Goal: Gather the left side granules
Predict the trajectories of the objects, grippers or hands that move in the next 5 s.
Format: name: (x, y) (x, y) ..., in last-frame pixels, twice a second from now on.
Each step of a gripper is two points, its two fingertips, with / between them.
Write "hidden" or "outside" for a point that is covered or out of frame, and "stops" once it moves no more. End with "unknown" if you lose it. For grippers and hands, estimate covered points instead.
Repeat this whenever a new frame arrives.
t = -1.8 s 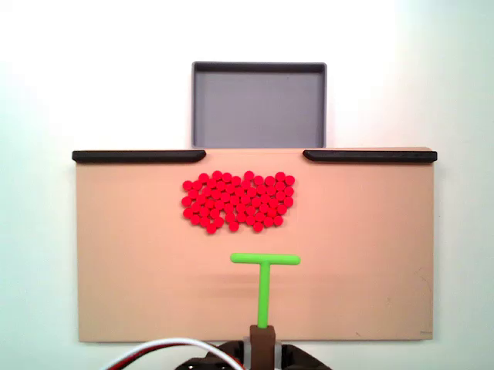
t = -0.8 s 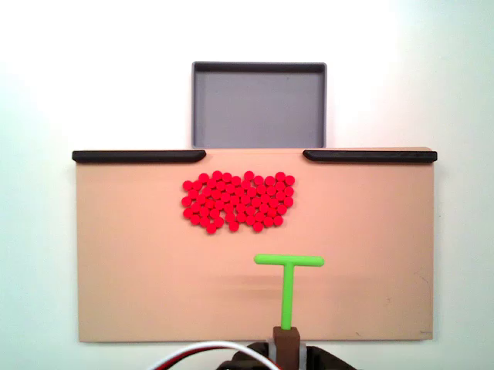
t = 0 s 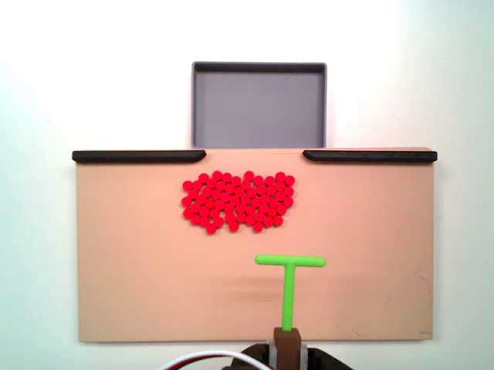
green T-shaped pusher with brown handle: (289, 312) (281, 311) (276, 311) (216, 322) (184, 296) (152, 270) (122, 246) (113, 225) (114, 220) (116, 216) (118, 212)
robot gripper: (272, 345)/(304, 348) (263, 344)/(296, 348) (252, 341)/(283, 354) (181, 341)/(208, 365) (149, 307)/(169, 332) (116, 273)/(129, 300) (87, 240)/(94, 270) (80, 217)/(85, 246) (84, 211)/(88, 238) (88, 207)/(91, 233) (90, 203)/(93, 228)

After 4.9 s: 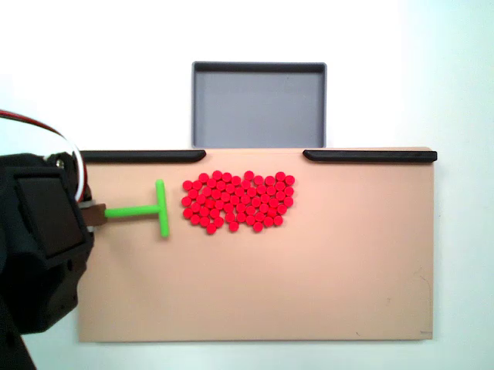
pile of red granules: (238, 201) (238, 201) (238, 201) (238, 201) (238, 202) (239, 201) (241, 201) (243, 201) (247, 200) stops
green T-shaped pusher with brown handle: (117, 213) (121, 210) (124, 207) (125, 207) (133, 205) (142, 203) (148, 202) (154, 202) (165, 201) stops
robot gripper: (90, 203)/(93, 229) (93, 201)/(96, 226) (97, 199)/(100, 224) (98, 198)/(100, 223) (106, 195)/(108, 220) (115, 193)/(117, 217) (122, 191)/(123, 216) (129, 190)/(130, 215) (139, 189)/(140, 214) stops

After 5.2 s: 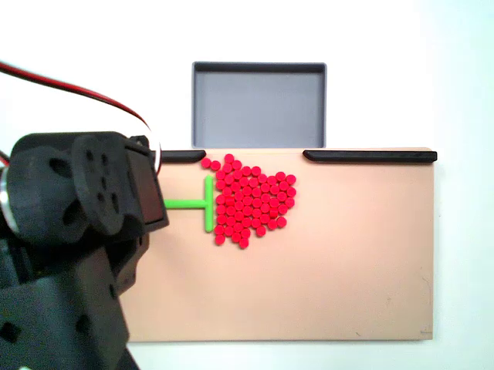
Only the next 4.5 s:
green T-shaped pusher with brown handle: (167, 204) (131, 224) (161, 275) (197, 300) (243, 286) (279, 276) (274, 277) (264, 276) stops
robot gripper: (141, 192)/(141, 217) (102, 214)/(105, 241) (128, 283)/(148, 306) (166, 321)/(196, 338) (219, 312)/(250, 323) (261, 306)/(293, 311) (256, 307)/(288, 312) (247, 307)/(279, 311) stops

